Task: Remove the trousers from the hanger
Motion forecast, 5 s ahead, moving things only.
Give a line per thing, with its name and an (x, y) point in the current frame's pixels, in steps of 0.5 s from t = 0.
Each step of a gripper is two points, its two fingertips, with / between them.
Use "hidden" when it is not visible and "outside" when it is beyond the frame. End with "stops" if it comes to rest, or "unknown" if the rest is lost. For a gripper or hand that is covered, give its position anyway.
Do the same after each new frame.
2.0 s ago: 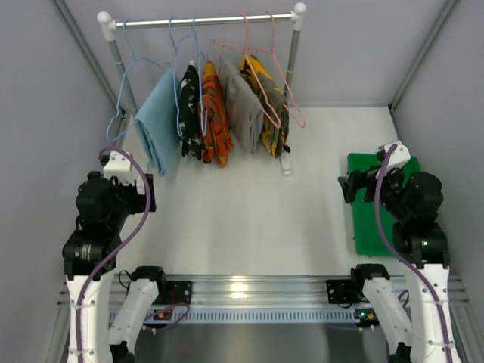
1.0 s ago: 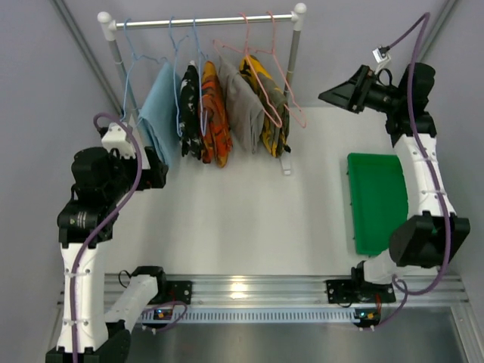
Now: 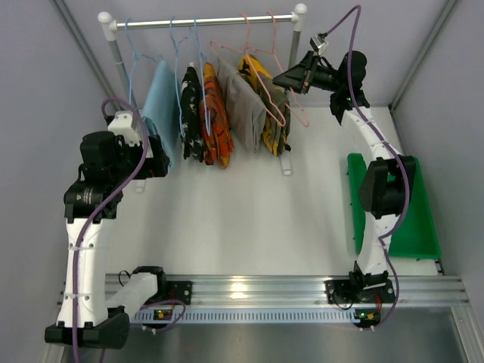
yellow camouflage trousers: (267, 105) (268, 104) (267, 84) (282, 104) (309, 118) (311, 147) (320, 152) (307, 160) (295, 167) (299, 164) (296, 160)
pink wire hanger: (279, 73) (280, 71) (286, 55) (303, 70) (336, 99) (340, 129) (340, 140) (331, 147) (325, 151) (322, 150) (317, 146)
robot's left gripper: (138, 160)/(168, 159) (137, 156)/(167, 155) (129, 151)/(161, 149) (127, 136)/(159, 135) (152, 110)/(180, 114) (211, 86)/(224, 88) (293, 115)/(306, 118) (330, 133)/(343, 134) (344, 135)/(347, 134) (339, 136)/(339, 136) (339, 133)/(339, 133)
robot's right gripper: (272, 81)/(272, 82) (273, 77)/(273, 77) (281, 58)/(281, 59) (301, 74)/(301, 74) (334, 104)/(334, 104) (336, 132)/(336, 132) (331, 139)/(331, 140) (319, 148)/(320, 148) (315, 150)/(315, 150) (339, 159)/(356, 153) (330, 189)/(352, 180)

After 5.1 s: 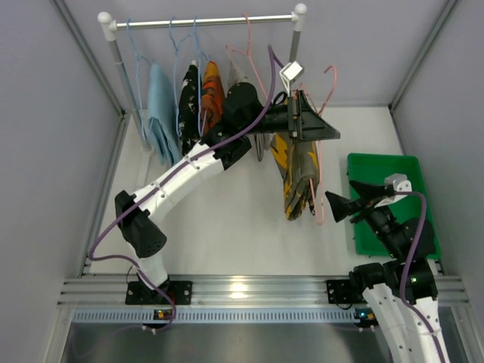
yellow camouflage trousers: (296, 160) (292, 158) (289, 155) (293, 152) (287, 153) (290, 151) (290, 144) (291, 149) (302, 156) (326, 165) (392, 190)
pink wire hanger: (317, 146) (315, 145) (314, 143) (314, 141) (312, 139) (311, 138) (312, 133) (312, 140) (312, 150) (304, 149) (297, 149)
robot's left gripper: (339, 133)/(339, 133) (339, 132)/(339, 132) (339, 132)/(339, 132) (338, 129)/(339, 129) (336, 127)/(336, 127) (336, 127)/(336, 127) (336, 123)/(336, 122) (337, 126)/(337, 126) (332, 144)/(332, 144) (320, 150)/(320, 151) (314, 155)/(315, 155)
robot's right gripper: (327, 191)/(350, 180) (313, 184)/(334, 167) (302, 190)/(320, 168) (304, 182)/(322, 162) (309, 180)/(326, 161) (304, 174)/(320, 159) (311, 160)/(323, 151) (307, 155)/(320, 146) (321, 148)/(322, 147) (373, 132)/(375, 132) (458, 130)/(460, 131)

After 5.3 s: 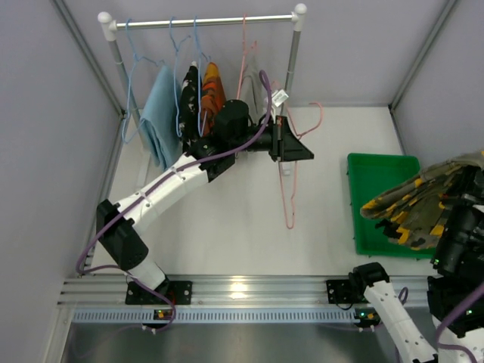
yellow camouflage trousers: (431, 204) (414, 208) (389, 206) (382, 204) stops
pink wire hanger: (293, 149) (289, 142) (288, 140) (291, 132) (301, 131) (310, 135) (313, 129) (313, 123) (296, 94) (276, 70) (271, 69)
robot's left gripper: (313, 155)/(313, 155) (310, 147)/(310, 148) (310, 146)/(310, 146) (313, 135)/(313, 135) (322, 133)/(322, 134) (333, 136)/(333, 137) (327, 126)/(335, 131) (282, 111)/(295, 125) (177, 79)/(206, 96) (134, 122)/(167, 124) (151, 135)/(180, 135)
robot's right gripper: (481, 157)/outside (453, 177)/(455, 178) (394, 166)/(401, 166) (380, 151)/(418, 148) (339, 173)/(356, 159) (303, 175)/(306, 166) (305, 163)/(305, 163) (307, 160)/(307, 160) (292, 125)/(292, 125) (267, 92)/(267, 93) (261, 87)/(262, 87)

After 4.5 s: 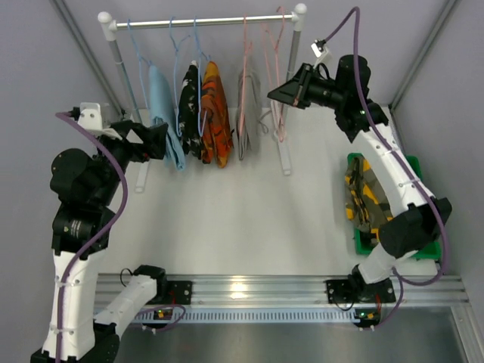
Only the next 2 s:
robot's left gripper: (133, 120)/(166, 122) (150, 135)/(180, 134) (156, 138)/(185, 140) (145, 143)/(176, 148) (136, 156)/(169, 160)
robot's right gripper: (268, 95)/(268, 95) (261, 86)/(262, 87) (259, 102)/(272, 106) (300, 137)/(322, 130) (318, 171)/(343, 163)

